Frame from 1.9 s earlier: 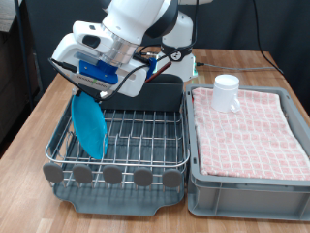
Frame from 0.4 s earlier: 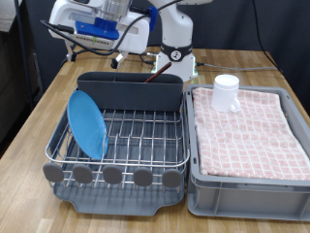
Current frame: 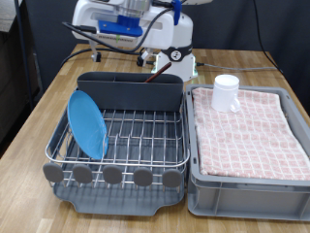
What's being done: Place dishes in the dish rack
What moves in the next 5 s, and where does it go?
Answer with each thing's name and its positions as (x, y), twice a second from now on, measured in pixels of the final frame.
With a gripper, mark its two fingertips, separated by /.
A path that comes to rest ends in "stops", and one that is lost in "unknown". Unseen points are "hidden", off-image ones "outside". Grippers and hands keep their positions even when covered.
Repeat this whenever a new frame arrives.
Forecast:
gripper: (99, 62)/(136, 66) (141, 54)/(177, 55) (169, 51)/(202, 50) (198, 55)/(228, 52) (230, 51)/(259, 48) (240, 61)/(267, 56) (242, 69)/(268, 65) (241, 71)/(268, 66) (240, 71)/(266, 65) (236, 84)/(261, 77) (234, 94)/(258, 87)

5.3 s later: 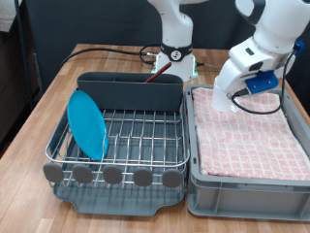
white mug: (226, 94) (226, 94) (226, 94) (226, 94) (225, 91) (224, 83) (221, 67) (218, 66) (218, 71) (216, 87) (213, 105)
gripper: (232, 97)/(256, 89) (227, 101)/(250, 94) (222, 104)/(245, 97) (224, 104)/(239, 100) (231, 103)/(233, 102) (231, 91)/(233, 90) (229, 74)/(231, 74) (225, 72)/(227, 72) (224, 77)/(227, 77) (223, 92)/(226, 92) (221, 114)/(224, 114)

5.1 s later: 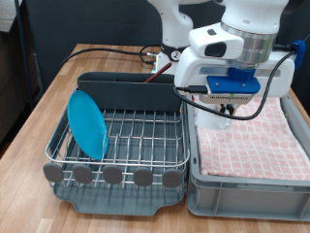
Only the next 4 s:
white mug: (213, 109) (200, 113) (191, 126) (186, 142) (182, 156) (179, 165) (176, 178) (174, 187) (174, 190)
gripper: (220, 114)/(224, 114) (205, 116)/(208, 116) (192, 131)/(195, 132) (189, 146)/(193, 147) (185, 160)/(189, 160) (181, 167)/(184, 167) (175, 176)/(179, 177) (166, 182)/(183, 183) (157, 175)/(199, 174)

